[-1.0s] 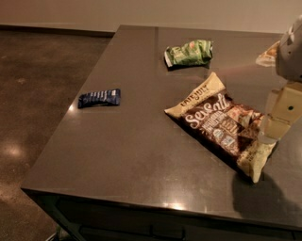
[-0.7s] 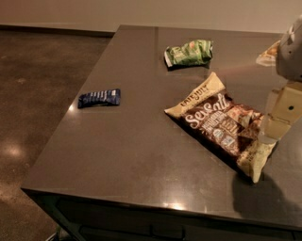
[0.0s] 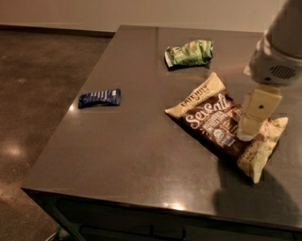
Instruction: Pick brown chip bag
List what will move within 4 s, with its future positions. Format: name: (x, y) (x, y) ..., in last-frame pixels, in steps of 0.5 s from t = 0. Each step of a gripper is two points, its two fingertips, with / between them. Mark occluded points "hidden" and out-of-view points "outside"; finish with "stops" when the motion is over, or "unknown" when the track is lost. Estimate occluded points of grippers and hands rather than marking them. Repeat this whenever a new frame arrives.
brown chip bag: (228, 124) (228, 124) (228, 124) (228, 123) (226, 120) (216, 112) (194, 98) (172, 89) (159, 84)
robot gripper: (244, 138)/(245, 72) (232, 142)/(238, 80) (219, 145)/(231, 88) (215, 147)/(226, 99) (213, 143)/(222, 112) (207, 130)/(211, 118) (192, 112)/(195, 104) (172, 100)/(176, 92) (160, 95)/(163, 87)

